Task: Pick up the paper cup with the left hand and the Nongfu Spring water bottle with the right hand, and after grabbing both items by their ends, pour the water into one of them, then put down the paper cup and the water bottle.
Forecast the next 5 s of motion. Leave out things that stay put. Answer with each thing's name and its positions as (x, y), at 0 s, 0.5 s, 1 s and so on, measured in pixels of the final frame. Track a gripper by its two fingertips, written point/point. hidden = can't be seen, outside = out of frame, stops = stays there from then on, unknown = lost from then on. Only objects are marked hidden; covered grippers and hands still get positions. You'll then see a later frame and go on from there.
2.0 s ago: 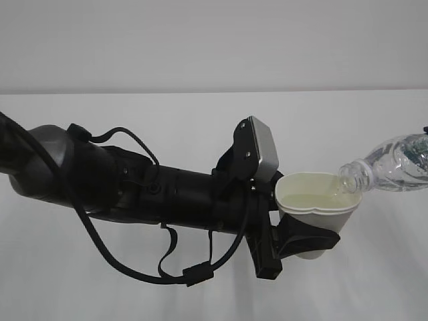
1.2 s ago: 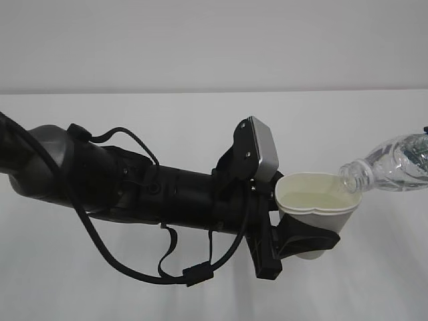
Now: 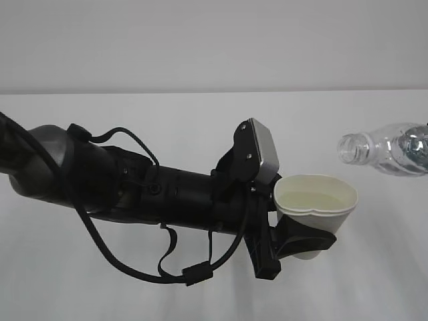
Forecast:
white paper cup: (314, 214) (314, 212) (313, 209) (313, 209) (313, 209) (313, 209) (313, 209) (313, 209) (312, 207) (312, 204) (311, 200)
clear water bottle with green label: (405, 150) (401, 132) (404, 116) (398, 123) (393, 129) (397, 129) (403, 121) (389, 124) (377, 120) (371, 127) (364, 134)
robot's left gripper: (323, 212)/(335, 241) (322, 211)/(334, 239) (321, 208)/(334, 236) (321, 208)/(334, 234) (321, 208)/(334, 234) (321, 207)/(334, 234) (321, 207)/(334, 234) (321, 207)/(334, 234) (320, 208)/(333, 235) (319, 201)/(333, 226) (318, 197)/(332, 222)
robot's right gripper: outside (419, 155)/outside (401, 149)/(421, 123) (396, 145)/(418, 122) (391, 156)/(412, 134) (379, 163)/(399, 143) (392, 149)/(414, 134) (368, 148)/(389, 137) (350, 143)/(371, 136) (348, 137)/(368, 133) (342, 160)/(362, 156)

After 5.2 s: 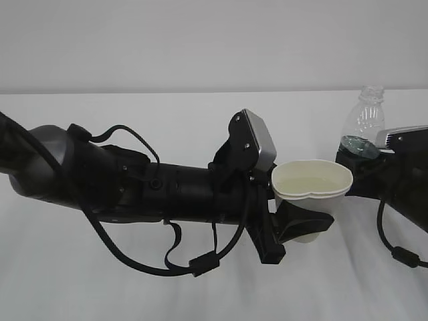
white paper cup: (311, 198) (311, 198) (311, 198) (311, 198) (311, 198) (310, 195) (307, 188) (272, 159) (220, 138) (170, 135) (137, 136)
clear water bottle with green label: (361, 137) (357, 133) (352, 129) (351, 130) (350, 134) stops
robot's left gripper: (318, 197)/(332, 222) (318, 197)/(332, 222) (318, 197)/(332, 222) (318, 197)/(332, 222) (318, 197)/(332, 222) (318, 196)/(332, 221) (316, 186)/(331, 209) (282, 155)/(297, 173) (228, 137)/(242, 150) (177, 135)/(193, 144) (143, 134)/(161, 141)
robot's right gripper: (339, 160)/(358, 156) (334, 149)/(353, 145) (333, 143)/(351, 140) (331, 147)/(349, 145) (324, 149)/(353, 144) (327, 148)/(358, 143) (349, 152)/(384, 146) (379, 151)/(420, 143) (379, 148)/(420, 139) (378, 149)/(419, 140) (375, 164)/(415, 155)

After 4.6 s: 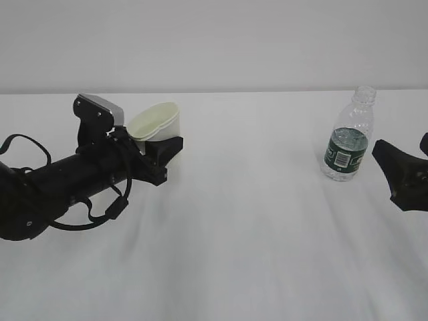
white paper cup: (156, 134) (130, 137) (111, 144) (110, 151) (112, 154) (114, 150) (117, 149) (118, 154) (118, 156) stops
robot's left gripper: (165, 134)/(181, 142) (135, 138)/(153, 144) (110, 143)/(130, 148) (108, 155)/(129, 159) (112, 156)/(132, 160) (112, 150)/(131, 154) (115, 149)/(134, 153) (117, 155)/(136, 159) (115, 153)/(141, 159) (111, 151)/(145, 159) (106, 156)/(141, 164)
robot's right gripper: (377, 149)/(418, 141) (375, 171)/(415, 162) (374, 175)/(414, 166) stops

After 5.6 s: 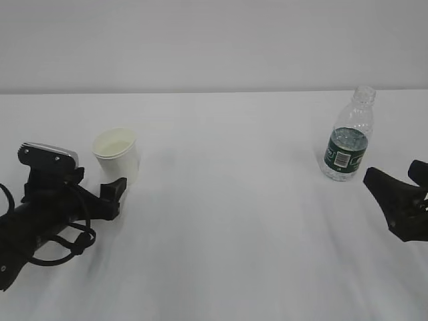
robot's left gripper: (87, 174)/(123, 183) (73, 166)/(110, 173) (46, 126)/(85, 129) (0, 79)/(41, 78) outside outside outside stops
robot's right gripper: (368, 177)/(406, 169) (373, 163)/(412, 153) (412, 119)/outside outside outside outside stops

